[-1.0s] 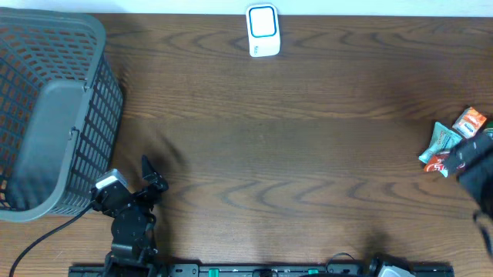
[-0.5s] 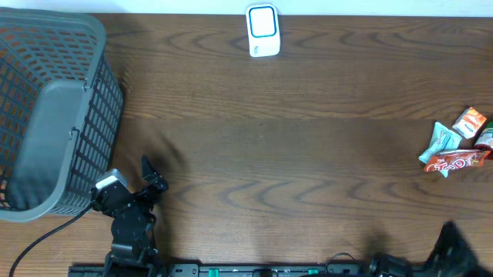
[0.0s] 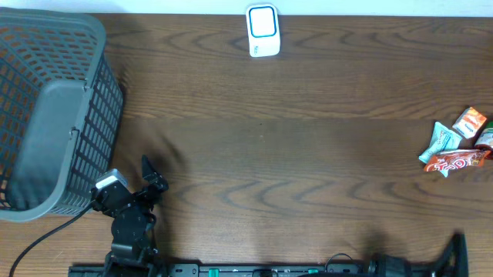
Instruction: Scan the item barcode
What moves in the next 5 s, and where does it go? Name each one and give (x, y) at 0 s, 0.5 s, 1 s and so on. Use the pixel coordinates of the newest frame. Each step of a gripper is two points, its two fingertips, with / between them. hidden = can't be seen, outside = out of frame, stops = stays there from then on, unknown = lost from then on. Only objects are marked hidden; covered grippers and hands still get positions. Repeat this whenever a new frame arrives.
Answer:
robot's left gripper: (108, 175)/(143, 157) (108, 175)/(143, 157) (108, 175)/(143, 157) (108, 175)/(143, 157) (108, 175)/(143, 157) (106, 176)/(141, 158) (115, 166)/(154, 158) (119, 164)/(159, 158) stops
robot's right gripper: (462, 221)/outside (395, 142)/(448, 137) (377, 147)/(420, 148) (367, 154)/(406, 158) stops

